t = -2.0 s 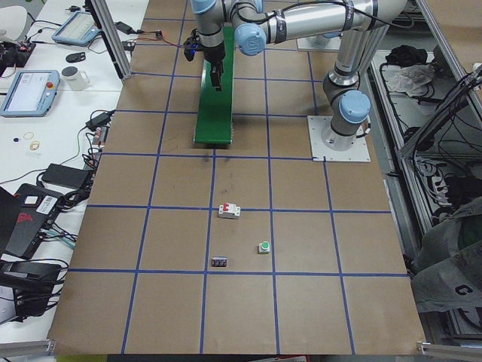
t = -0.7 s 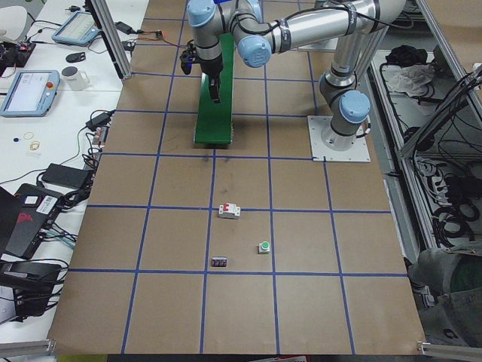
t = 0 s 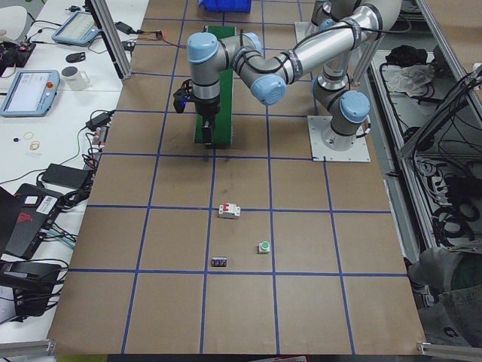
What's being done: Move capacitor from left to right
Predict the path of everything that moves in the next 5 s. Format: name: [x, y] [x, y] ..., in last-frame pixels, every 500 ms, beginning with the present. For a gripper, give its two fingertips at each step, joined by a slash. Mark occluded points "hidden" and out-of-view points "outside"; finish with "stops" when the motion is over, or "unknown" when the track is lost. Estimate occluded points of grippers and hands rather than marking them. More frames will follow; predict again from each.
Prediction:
robot's left gripper: [210, 148]/[212, 130] [221, 195]/[224, 174] [222, 218]/[225, 197] [227, 243]/[230, 221] [223, 258]/[227, 236] [220, 263]/[223, 241] [228, 272]/[228, 249] [228, 272]/[228, 250] [224, 275]/[225, 252] [217, 271]/[219, 248] [212, 267]/[215, 245]

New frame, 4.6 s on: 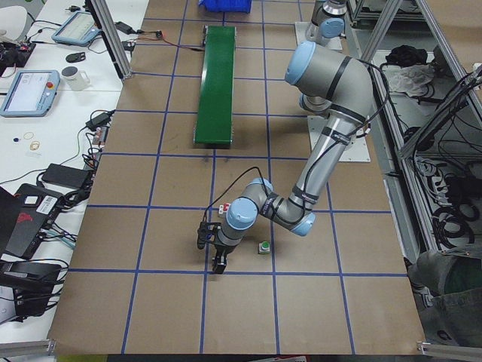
dark cylindrical capacitor: [219, 262] [219, 262] [219, 262] [219, 262] [219, 262] [220, 262] [217, 254] [206, 227] [195, 200] [195, 172] [199, 145]
robot's left gripper: [215, 270]/[217, 247] [213, 268]/[215, 245] [215, 268]/[217, 249] [217, 268]/[219, 251] [221, 269]/[222, 255] [221, 268]/[222, 257] [220, 267]/[221, 257] [216, 262]/[217, 254] [197, 215]/[198, 208] [193, 158]/[194, 151] [194, 123]/[196, 117]

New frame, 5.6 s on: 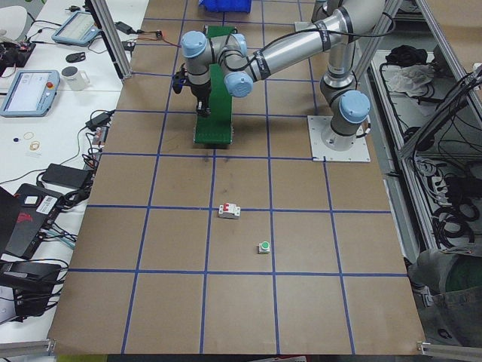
dark cylindrical capacitor: [203, 112] [202, 115] [202, 117] [203, 119] [206, 121] [209, 122] [210, 119] [211, 117] [212, 114] [212, 110] [213, 106]
robot's left gripper: [205, 117]/[206, 111] [205, 119]/[206, 113] [204, 123]/[205, 117] [204, 124]/[205, 118] [208, 126]/[208, 121] [210, 127]/[211, 122] [211, 129]/[212, 123] [208, 131]/[210, 117] [208, 128]/[209, 112] stops

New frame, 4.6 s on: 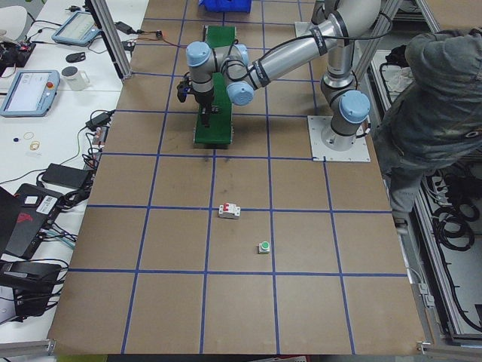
dark cylindrical capacitor: [212, 109] [213, 105] [213, 101] [213, 98] [214, 94] [214, 90] [214, 87] [214, 83] [215, 79] [215, 76] [215, 72]
robot's left gripper: [207, 127]/[209, 111] [206, 124]/[208, 108] [211, 110]/[213, 93] [214, 96]/[216, 79] stops
robot's right gripper: [229, 3]/outside [229, 7]/outside [228, 12]/[230, 2] [223, 16]/[225, 7] [217, 25]/[219, 17] [216, 32]/[217, 24] [218, 36]/[218, 29] [218, 36]/[218, 28] [218, 37]/[219, 30] [219, 39]/[220, 32] [220, 41]/[221, 35]

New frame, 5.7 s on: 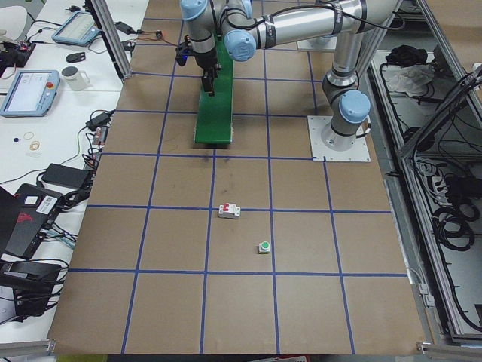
dark cylindrical capacitor: [215, 67] [216, 63] [216, 60] [216, 56] [216, 53] [217, 49] [217, 46] [217, 43] hidden hidden hidden
robot's right gripper: [220, 43]/[221, 37] [220, 43]/[221, 37] [220, 43]/[221, 37] [220, 43]/[221, 37] [220, 43]/[221, 37] [220, 43]/[221, 37] [220, 43]/[221, 37] [220, 45]/[221, 39] [221, 45]/[222, 41] [220, 42]/[221, 39] [218, 25]/[218, 22]

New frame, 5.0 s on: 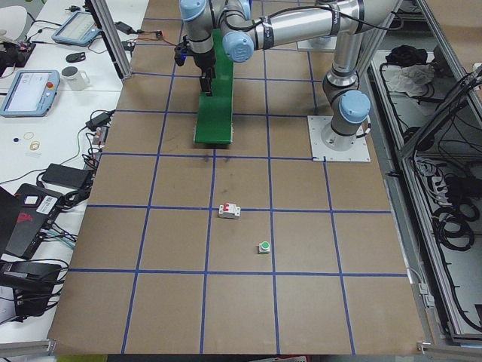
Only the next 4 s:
robot's right gripper: [218, 27]/[218, 23] [219, 10]/[218, 6] outside outside outside outside outside outside outside

